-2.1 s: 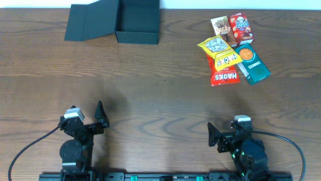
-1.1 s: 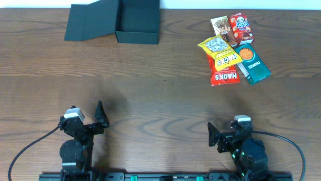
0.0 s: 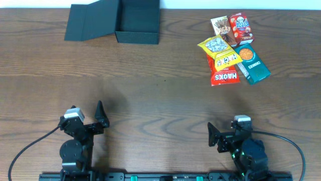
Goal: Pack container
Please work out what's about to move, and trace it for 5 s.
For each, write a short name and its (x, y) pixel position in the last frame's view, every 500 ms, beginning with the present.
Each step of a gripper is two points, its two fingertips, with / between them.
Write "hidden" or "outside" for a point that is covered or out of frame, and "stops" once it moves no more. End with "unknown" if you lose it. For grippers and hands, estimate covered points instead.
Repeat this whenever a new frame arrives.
dark box with hinged lid: (115, 21) (115, 21) (115, 21) (115, 21) (115, 21) (115, 21) (115, 22) (115, 24) (122, 32) (129, 39) (149, 51)
robot's left gripper: (75, 107)/(99, 102) (79, 100)/(102, 98) (81, 65)/(104, 58) (116, 26)/(137, 18) (133, 26)/(150, 16) (128, 38)/(141, 23) (124, 48)/(132, 31) (125, 45)/(130, 36) (124, 49)/(124, 48) (124, 57)/(124, 57) (128, 64)/(129, 64)

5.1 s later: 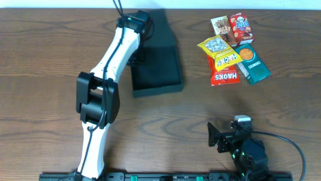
yellow Hacks candy bag: (220, 52) (220, 52) (220, 52) (220, 52) (220, 52) (220, 52) (220, 52) (220, 52) (220, 52) (217, 51) (213, 50)
robot's left gripper: (130, 64)/(131, 65) (129, 63)/(133, 64) (121, 60)/(140, 61) (112, 43)/(139, 43) (114, 44)/(141, 44) (115, 44)/(141, 43) (115, 41)/(142, 41) (111, 41)/(137, 40) (102, 40)/(129, 37) stops
robot's right gripper: (209, 124)/(233, 121) (209, 124)/(233, 121) (209, 124)/(233, 121) (209, 124)/(233, 121) (210, 110)/(224, 110) (218, 102)/(228, 107) (224, 72)/(239, 84) (221, 62)/(232, 74) (223, 56)/(233, 67) (228, 54)/(230, 57) (227, 55)/(230, 60)

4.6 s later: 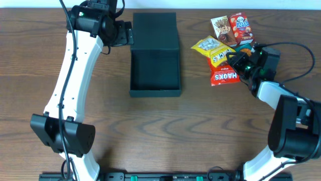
yellow Hacks candy bag: (214, 50) (213, 50) (210, 43) (185, 39) (163, 66) (162, 66) (154, 65) (154, 74) stops
robot's left gripper: (101, 40)/(127, 37) (101, 40)/(127, 37) (100, 40)/(127, 37) (78, 40)/(104, 33) (63, 44)/(87, 34) stops
robot's right gripper: (228, 54)/(231, 57) (227, 53)/(230, 59) (220, 41)/(220, 41) (193, 22)/(193, 22) (157, 65)/(157, 65) (156, 61)/(156, 61) (151, 60)/(151, 60) (151, 69)/(151, 69) (150, 62)/(167, 54) (156, 54)/(170, 49) (158, 62)/(164, 60)

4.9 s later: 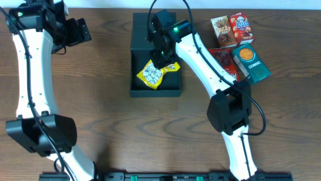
dark box with hinged lid: (155, 55) (155, 55) (155, 55) (155, 55) (155, 54) (154, 52) (155, 49) (158, 48) stops
yellow Hacks candy bag: (156, 72) (155, 74) (155, 75) (154, 75) (153, 74) (150, 70) (150, 67) (152, 63) (151, 59) (150, 57) (148, 56)
robot's right gripper: (156, 65)/(162, 63) (163, 63)/(164, 63) (156, 65)/(156, 65) (168, 68)/(168, 68) (170, 82)/(170, 82) (163, 72)/(163, 72) (159, 77)/(168, 78) (153, 68)/(169, 75) (146, 58)/(165, 67) (154, 56)/(160, 59) (156, 57)/(156, 57)

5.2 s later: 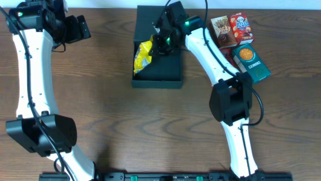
yellow Hacks candy bag: (143, 55) (144, 54) (145, 57) (147, 67) (147, 67) (147, 67) (145, 65) (143, 66) stops
robot's right gripper: (149, 54)/(149, 54) (154, 48)/(154, 48) (149, 47)/(149, 47) (160, 45)/(170, 48) (155, 67)/(155, 67) (157, 74)/(157, 74) (152, 69)/(152, 69) (156, 76)/(156, 76) (154, 80)/(154, 80) (147, 49)/(147, 49) (143, 69)/(143, 69)

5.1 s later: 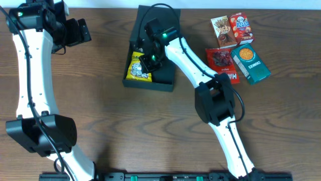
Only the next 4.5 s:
teal Chunkies cookie box: (251, 63) (251, 63) (251, 63) (251, 63) (251, 63) (250, 63) (248, 63) (249, 60) (221, 41) (160, 55)
robot's left gripper: (64, 44)/(89, 36) (64, 44)/(89, 36) (73, 49)/(96, 41) (98, 56)/(120, 51) (100, 57)/(121, 51) (101, 57)/(121, 51) (101, 57)/(121, 51) (101, 57)/(121, 51) (100, 59)/(121, 53) (74, 65)/(93, 54)
robot's right gripper: (143, 72)/(143, 72) (144, 70)/(144, 70) (211, 32)/(219, 30) (247, 40)/(273, 32) (241, 61)/(262, 54) (237, 65)/(257, 59) (238, 63)/(251, 59) (241, 57)/(254, 56) (208, 39)/(222, 38) (151, 50)/(165, 51)

